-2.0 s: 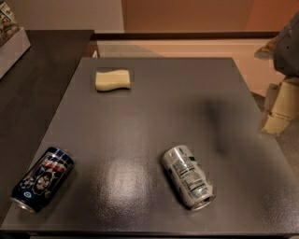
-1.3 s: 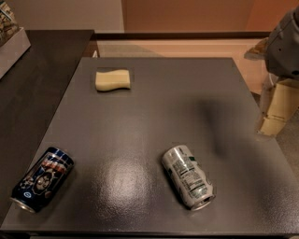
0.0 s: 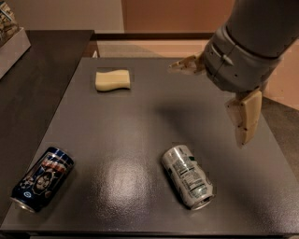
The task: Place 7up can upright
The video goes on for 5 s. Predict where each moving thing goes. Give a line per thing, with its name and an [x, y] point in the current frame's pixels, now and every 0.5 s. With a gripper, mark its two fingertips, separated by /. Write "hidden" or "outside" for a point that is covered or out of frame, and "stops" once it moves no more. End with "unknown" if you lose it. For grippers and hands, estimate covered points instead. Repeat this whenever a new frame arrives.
robot gripper: [169, 69]/[242, 146] [158, 81]/[245, 145] [154, 94]/[251, 142] [154, 107]/[256, 137] [152, 113]/[258, 135] [147, 123]/[256, 137] [138, 149]/[249, 147] [135, 171]/[242, 157] [138, 185]/[241, 166] [142, 186]/[242, 170] [145, 184]/[242, 171]

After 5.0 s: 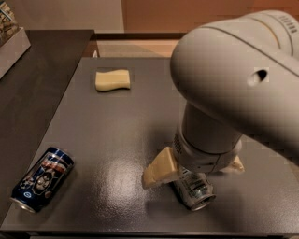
silver 7up can: [188, 177] [188, 177] [188, 177] [182, 171] [178, 162] [174, 154] [169, 148] [170, 146] [176, 141] [192, 134] [208, 124]
robot gripper: [145, 184]/[242, 171] [155, 185]/[226, 174] [166, 185]/[209, 176] [161, 175]/[203, 170] [155, 162]/[199, 163] [151, 149]/[193, 163] [149, 137]/[187, 160] [150, 134]/[188, 159] [158, 130]/[192, 157] [177, 120]/[203, 153] [197, 107]/[214, 144]

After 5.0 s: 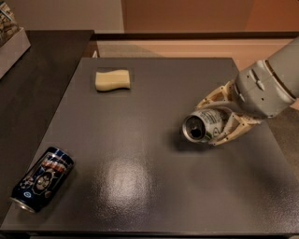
silver 7up can: [208, 124] [219, 112] [230, 98] [237, 88] [244, 77] [246, 72] [247, 70] [241, 71] [221, 77] [207, 84] [192, 92]
robot gripper: [197, 107]/[214, 144] [210, 96]/[220, 131] [227, 83]/[229, 117] [238, 72]/[232, 106] [249, 62]/[235, 95] [251, 57]/[236, 90] [253, 55]/[236, 87] [248, 56]/[231, 89] [230, 58]/[214, 93] [214, 68]/[199, 100] [198, 78]/[185, 106]

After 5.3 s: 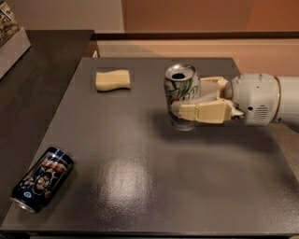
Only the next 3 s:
silver 7up can: [183, 97] [179, 106] [175, 114] [175, 117] [173, 119] [175, 121] [174, 123]
robot gripper: [188, 85]/[176, 110] [184, 95]/[170, 117] [181, 105]/[165, 124] [181, 108]/[164, 126] [180, 110]/[162, 128] [181, 111]/[163, 131] [181, 112]/[163, 134]

